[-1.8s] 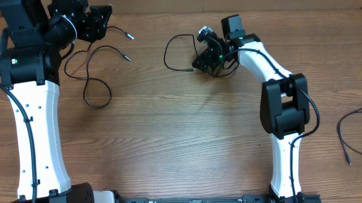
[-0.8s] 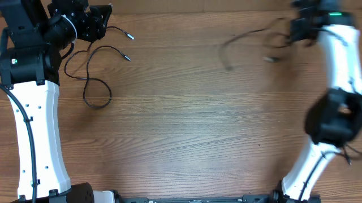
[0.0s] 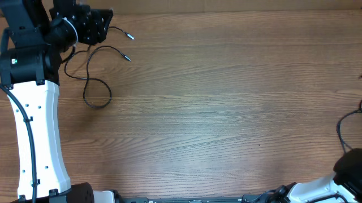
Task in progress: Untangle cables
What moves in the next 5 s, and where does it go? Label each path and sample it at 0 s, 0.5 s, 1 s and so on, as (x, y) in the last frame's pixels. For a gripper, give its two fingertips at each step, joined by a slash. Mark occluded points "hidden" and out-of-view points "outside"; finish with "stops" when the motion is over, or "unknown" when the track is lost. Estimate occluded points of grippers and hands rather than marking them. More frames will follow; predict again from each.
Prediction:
looped black cable with silver plugs: (96, 67) (96, 67) (96, 67) (96, 67) (96, 67) (99, 65) (96, 53) (112, 53) (141, 82) (144, 93) (164, 103)
robot's left gripper: (91, 12)/(110, 16) (23, 22)/(43, 23) (33, 57)/(49, 61) (42, 75)/(59, 77) (41, 56)/(69, 60) (81, 62)/(83, 63) (84, 50)/(84, 50) (96, 10)/(96, 10) (125, 33)/(125, 33) (155, 47)/(155, 47) (165, 50)/(165, 51)
robot's right gripper: outside (294, 4)/outside (214, 26)/outside (208, 35)/(225, 8) (206, 43)/(220, 17) (206, 46)/(220, 22) (208, 54)/(219, 28) (210, 59)/(216, 27) (212, 70)/(211, 33) (199, 75)/(190, 34) (191, 70)/(183, 28)

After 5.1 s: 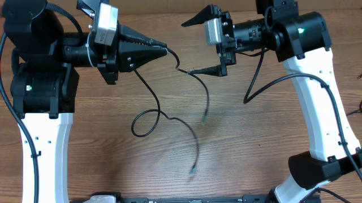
looped black cable with silver plugs: (169, 105) (165, 75) (162, 72) (160, 72) (157, 70) (156, 65) (154, 67) (181, 37) (331, 25) (344, 70) (358, 114)
robot's left gripper: (165, 48)/(165, 48) (169, 31)/(169, 32) (168, 15)/(168, 16) (166, 5)/(166, 5) outside outside outside outside/(181, 19) outside/(180, 34) outside/(180, 37) outside/(137, 31)
robot's right gripper: (189, 70)/(182, 28) (173, 70)/(167, 30) (164, 63)/(161, 23) (163, 61)/(161, 22) (158, 63)/(151, 27) (158, 68)/(147, 34) (134, 64)/(134, 63) (191, 30)/(191, 29) (361, 26)/(361, 26) outside (344, 25)/outside

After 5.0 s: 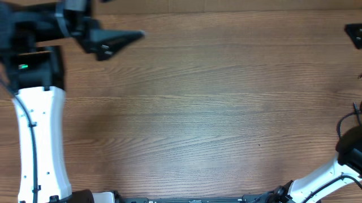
robot's left gripper: outside/(137, 31) outside (100, 11)/(129, 21) (115, 34)/(143, 44) (119, 33)/(156, 47) (153, 46)/(183, 61) (153, 53)/(182, 66) outside/(181, 29) (88, 33)/(139, 71) (77, 107)/(125, 121) (95, 113)/(136, 125)
robot's right gripper: (344, 25)/outside outside outside (302, 21)/(357, 10) (282, 64)/(323, 55) (272, 64)/(309, 55) (268, 65)/(303, 56) stops

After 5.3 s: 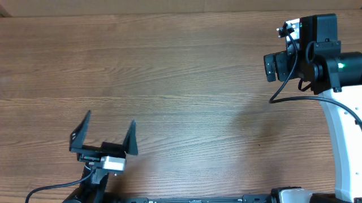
robot's left gripper: (93, 110)/(133, 119) (85, 110)/(123, 111) (87, 112)/(121, 114) (94, 117)/(125, 121) stops
robot's right gripper: (268, 65)/(303, 56) (268, 65)/(303, 56) (268, 65)/(303, 56) (268, 65)/(303, 56) (268, 65)/(303, 56) (268, 65)/(303, 56) (268, 65)/(303, 56) (267, 58)/(302, 50) (268, 55)/(308, 44) (268, 98)/(301, 93) (270, 109)/(302, 106)

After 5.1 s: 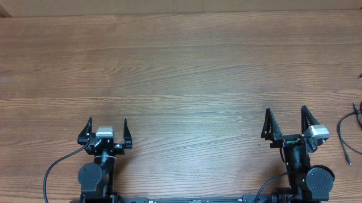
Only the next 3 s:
robot's right gripper: (270, 109)/(302, 107) (265, 112)/(295, 111) stops

